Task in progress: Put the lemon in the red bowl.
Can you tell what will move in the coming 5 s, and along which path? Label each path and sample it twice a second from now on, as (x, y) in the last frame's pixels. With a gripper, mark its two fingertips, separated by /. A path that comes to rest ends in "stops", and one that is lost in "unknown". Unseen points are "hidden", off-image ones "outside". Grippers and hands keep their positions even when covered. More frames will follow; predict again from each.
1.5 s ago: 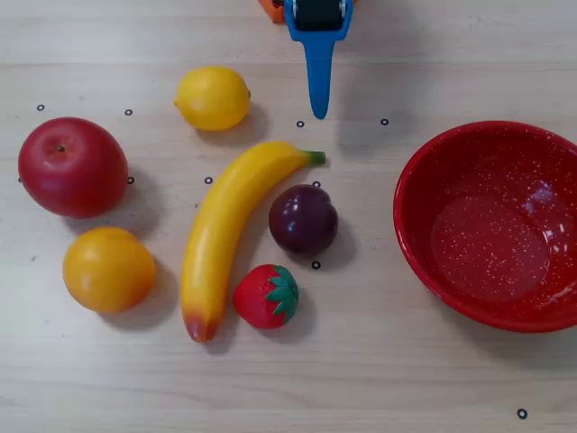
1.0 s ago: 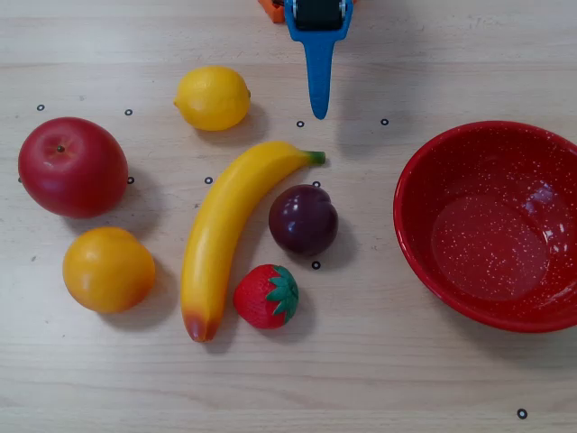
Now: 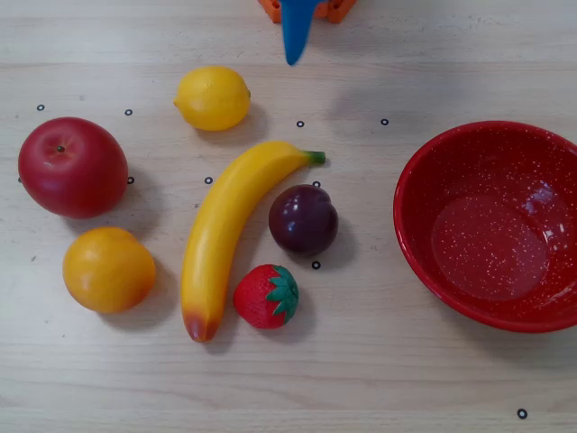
blue robot gripper: (292, 62)/(293, 60) (251, 69)/(256, 54) (209, 75)/(220, 49) (199, 90)/(214, 53) (190, 106)/(209, 57) (188, 123)/(208, 63) (192, 143)/(211, 70) (195, 159)/(213, 76) (196, 165)/(215, 79) stops

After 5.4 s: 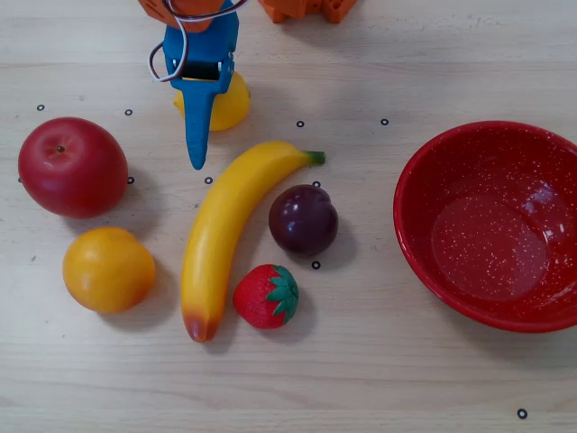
yellow lemon: (212, 98) (212, 98) (212, 98) (215, 94) (217, 90) (223, 71) (219, 58) (361, 57) (519, 102) (526, 162) (519, 195)
blue robot gripper: (197, 168)/(217, 81) (200, 163)/(218, 81) (205, 152)/(218, 81) (209, 143)/(219, 81) (209, 133)/(219, 74) (215, 116)/(226, 57) (201, 109)/(220, 46) (358, 110)/(350, 45) (541, 141)/(489, 94) (559, 202)/(497, 153) (555, 238)/(493, 182)

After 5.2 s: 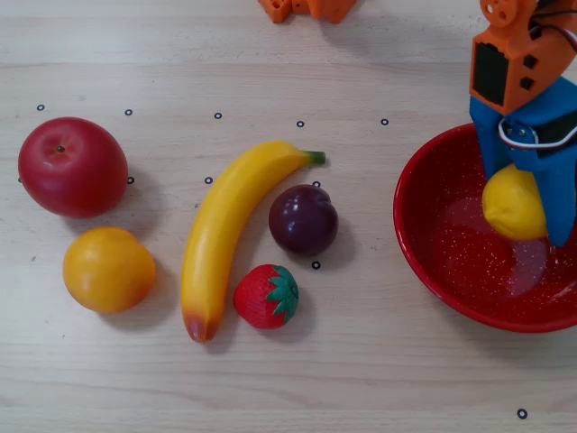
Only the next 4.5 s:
yellow lemon: (522, 201) (529, 240) (530, 239) (533, 247) (534, 256) (536, 265) stops
blue robot gripper: (559, 244)/(496, 187) (534, 212)/(501, 188) (425, 144)/(421, 140) (348, 113)/(346, 109) (307, 111)/(308, 107) (296, 118)/(297, 113) stops

